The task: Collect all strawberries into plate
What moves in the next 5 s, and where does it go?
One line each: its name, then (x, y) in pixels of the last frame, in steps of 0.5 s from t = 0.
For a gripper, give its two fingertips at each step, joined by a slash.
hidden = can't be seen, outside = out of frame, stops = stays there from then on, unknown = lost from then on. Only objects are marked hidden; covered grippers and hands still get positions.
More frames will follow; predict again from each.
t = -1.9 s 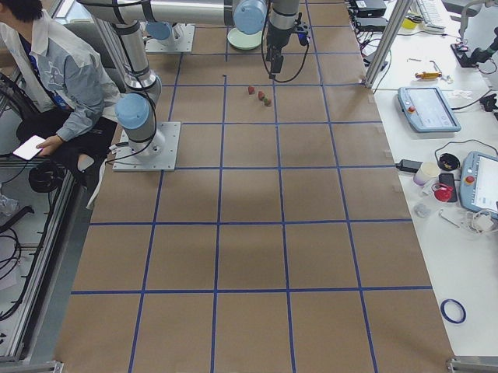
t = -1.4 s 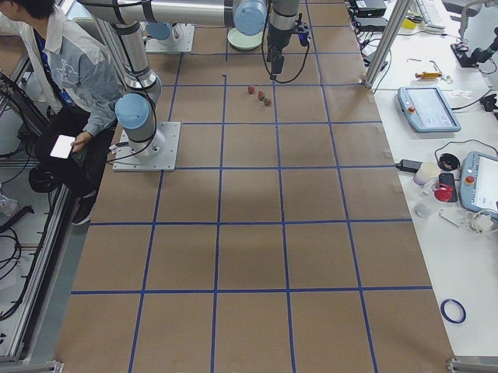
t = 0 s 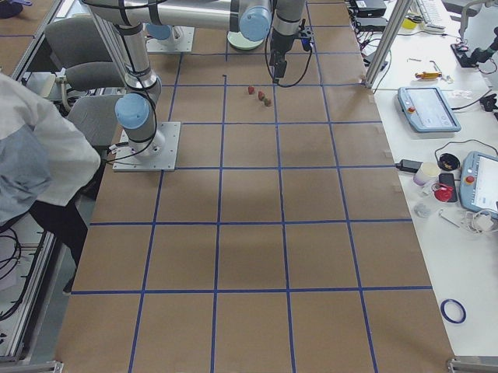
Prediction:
robot's left gripper: outside outside outside outside outside outside outside/(274, 0) outside/(275, 2) outside/(275, 5) (271, 3)/(273, 13) (271, 6)/(273, 16)
robot's right gripper: (272, 66)/(275, 82) (274, 67)/(277, 84) (274, 77)/(279, 92) (270, 88)/(276, 103) (269, 87)/(275, 101) (269, 84)/(275, 98) (269, 85)/(274, 99) (267, 86)/(272, 100) (266, 86)/(271, 100) (264, 89)/(270, 103) (263, 93)/(270, 107)

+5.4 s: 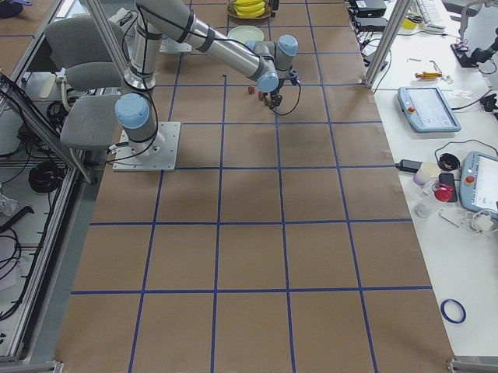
red strawberry: (267, 102) (267, 102) (269, 96) (271, 85) (271, 78) (266, 76) (262, 75) (259, 74) (259, 74) (259, 74) hidden
robot's right gripper: (265, 95)/(271, 108) (265, 97)/(270, 108) (267, 100)/(269, 105) (275, 87)/(277, 91) (268, 71)/(271, 76) (263, 69)/(266, 74) (259, 72)/(262, 77) (257, 67)/(262, 76) (257, 68)/(266, 80) (258, 82)/(268, 95) (260, 84)/(267, 98)

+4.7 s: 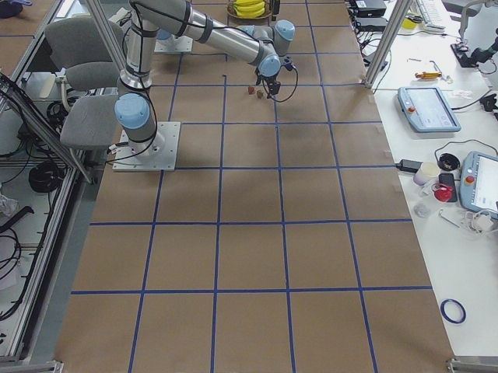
red strawberry: (260, 95) (260, 95) (260, 95) (260, 95) (260, 95) (260, 95) (266, 86) (273, 75) (268, 64) (263, 62) (258, 63)
robot's right gripper: (258, 85)/(268, 97) (261, 84)/(265, 98) (262, 84)/(263, 98) (261, 86)/(261, 99) (261, 88)/(260, 98) (260, 90)/(260, 96) (265, 87)/(265, 92) (274, 73)/(274, 79) (269, 59)/(270, 64) (259, 55)/(260, 59) (255, 58)/(256, 63)

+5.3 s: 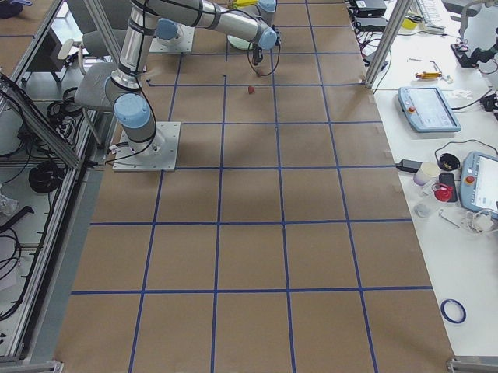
red strawberry: (251, 90) (251, 90) (251, 90) (251, 90) (251, 90) (252, 90) (253, 88) (254, 86) (262, 75) (258, 71) (252, 73)
robot's left gripper: (268, 10)/(270, 19) (268, 10)/(271, 19) (268, 10)/(271, 19) (269, 12)/(270, 22) (268, 16)/(269, 25) stops
robot's right gripper: (255, 60)/(255, 65) (253, 57)/(255, 66) (252, 47)/(255, 60) (253, 65)/(259, 78) (248, 78)/(254, 91) (248, 82)/(254, 94) (247, 84)/(252, 94) (250, 86)/(253, 91) (263, 72)/(265, 77) (256, 65)/(259, 70) (248, 72)/(250, 76)

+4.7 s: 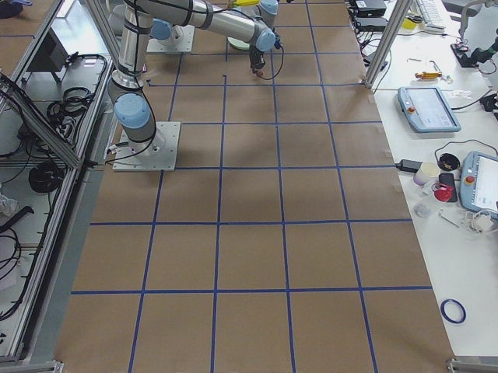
robot's left gripper: (268, 19)/(269, 29) (268, 20)/(269, 30) (268, 20)/(269, 30) (268, 19)/(269, 29) (268, 23)/(269, 33) (267, 31)/(267, 42) (265, 42)/(264, 53) (265, 49)/(261, 58) (264, 57)/(259, 65) (262, 60)/(257, 67) (259, 62)/(255, 68)
robot's right gripper: (253, 68)/(255, 72) (246, 73)/(249, 77) (245, 70)/(250, 78) (250, 61)/(256, 74) (258, 63)/(263, 78) (260, 62)/(265, 76) (262, 54)/(267, 68) (262, 56)/(267, 71) (260, 60)/(264, 75) stops

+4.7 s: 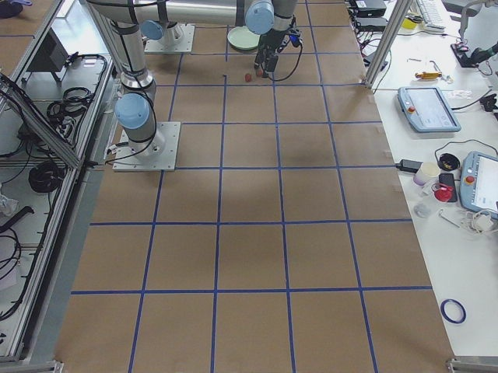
robot's left gripper: (261, 61)/(256, 67) (259, 62)/(254, 68) (258, 63)/(255, 67) (258, 61)/(256, 64) (262, 36)/(259, 39) (255, 20)/(252, 23) (252, 21)/(249, 25) (257, 20)/(252, 28) (265, 34)/(264, 43) (267, 51)/(271, 58) (265, 64)/(270, 72)

